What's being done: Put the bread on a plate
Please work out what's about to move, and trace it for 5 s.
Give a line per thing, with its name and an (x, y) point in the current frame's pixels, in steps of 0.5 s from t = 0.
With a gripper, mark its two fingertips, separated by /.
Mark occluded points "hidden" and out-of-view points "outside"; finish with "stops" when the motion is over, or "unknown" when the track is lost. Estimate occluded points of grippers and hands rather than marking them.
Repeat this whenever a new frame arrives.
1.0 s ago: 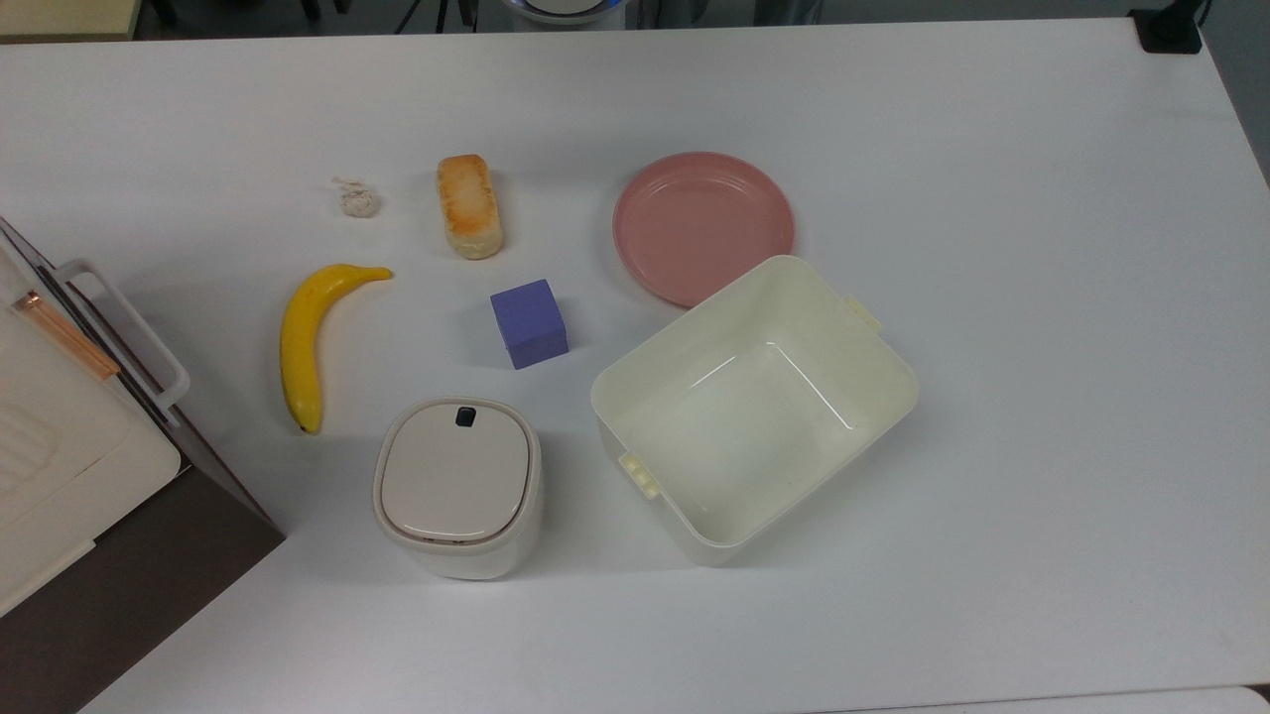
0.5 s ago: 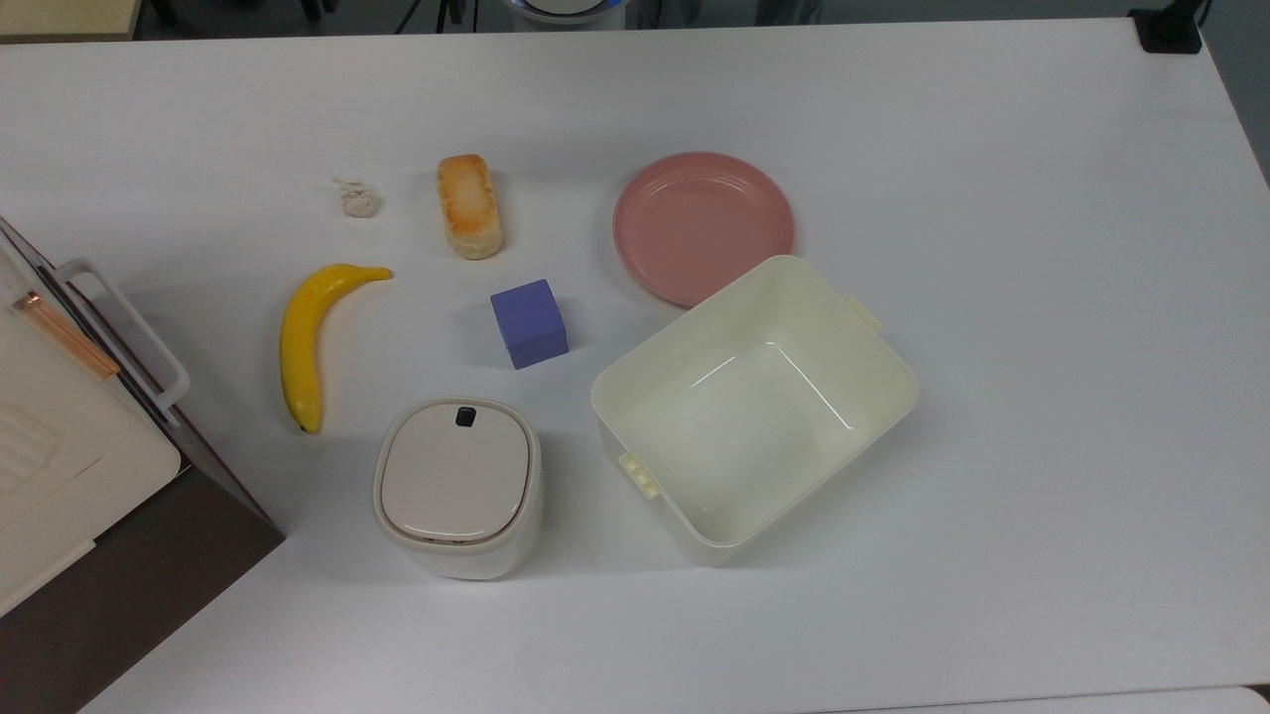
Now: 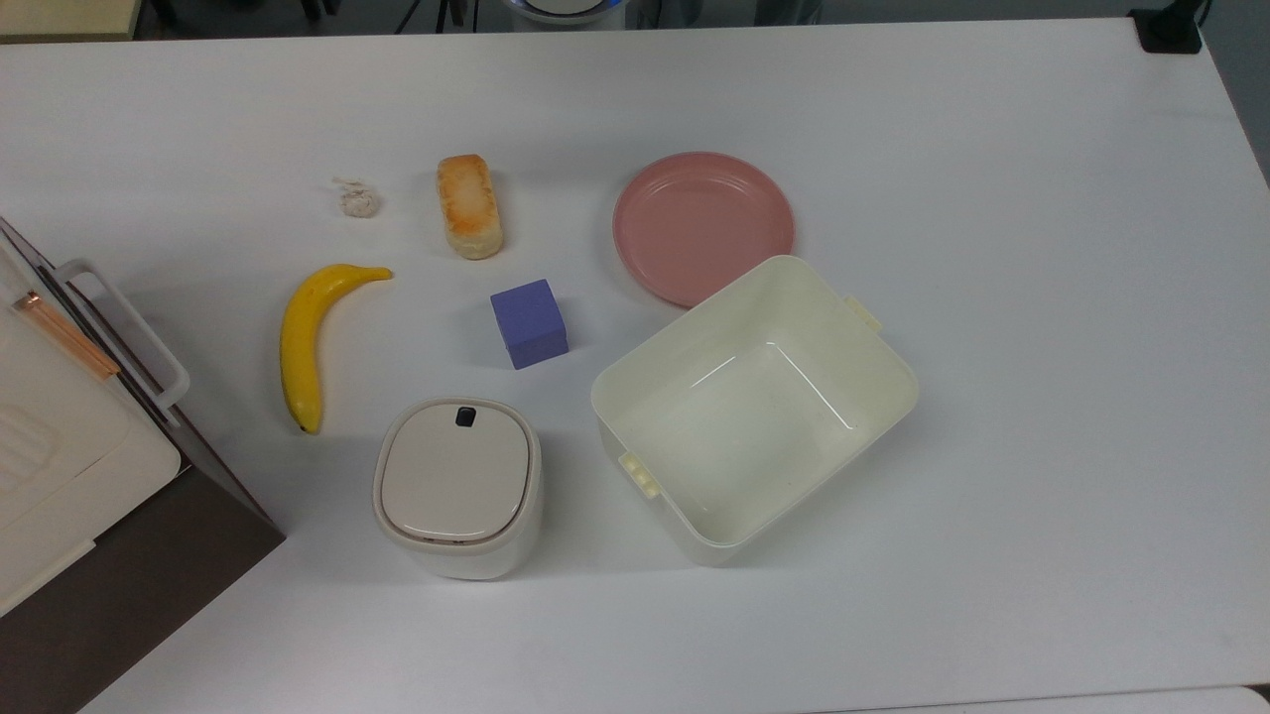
black two-finger gripper: (331, 14)/(458, 24) (332, 14)/(459, 24) (333, 14)/(460, 27) (333, 18)/(460, 26) (335, 28)/(461, 36) (358, 54)/(474, 49) (365, 83)/(468, 67) (386, 147)/(479, 130) (400, 185)/(488, 168) (412, 204)/(493, 185) (428, 205)/(481, 189)

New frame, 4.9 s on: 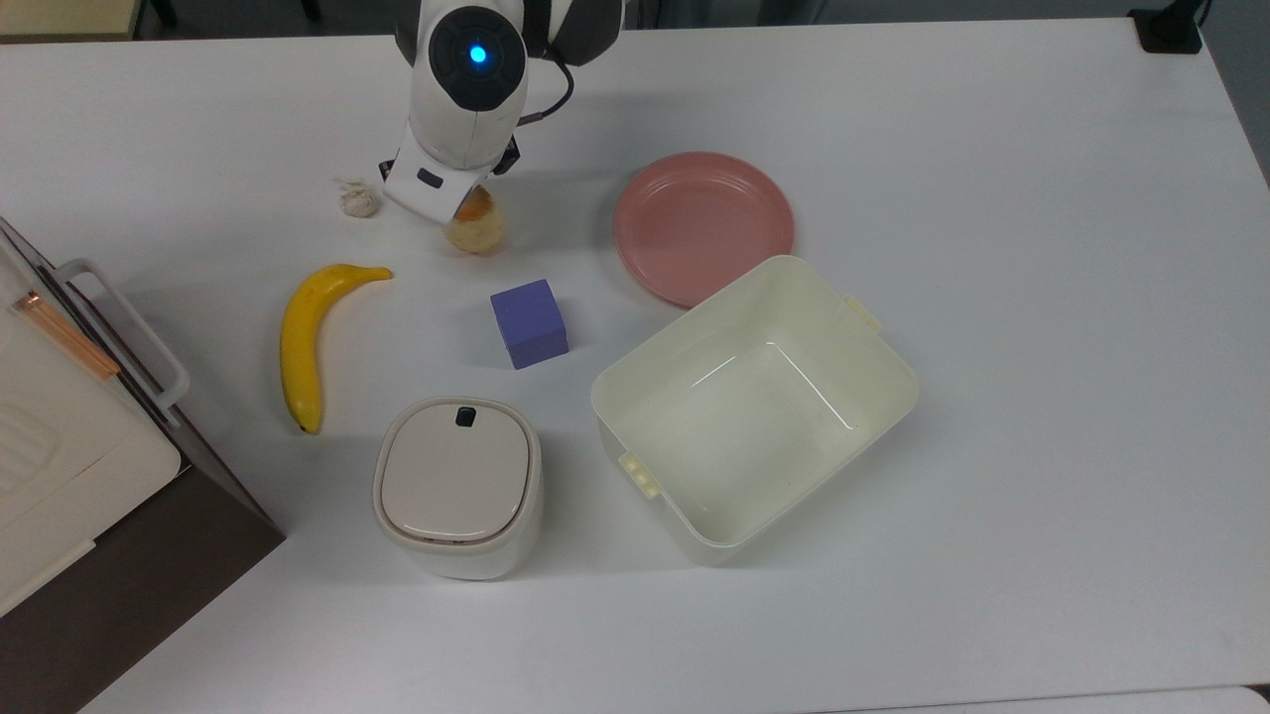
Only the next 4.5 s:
golden bread roll: (462, 206) (463, 210) (569, 185) (661, 197) (667, 224) stops
black two-finger gripper: (429, 204)/(482, 188) (433, 203)/(483, 188) (536, 177)/(586, 161) (630, 187)/(675, 165) (634, 212)/(685, 190) (580, 194)/(665, 169) (413, 122)/(517, 122) (286, 59)/(401, 73) outside outside

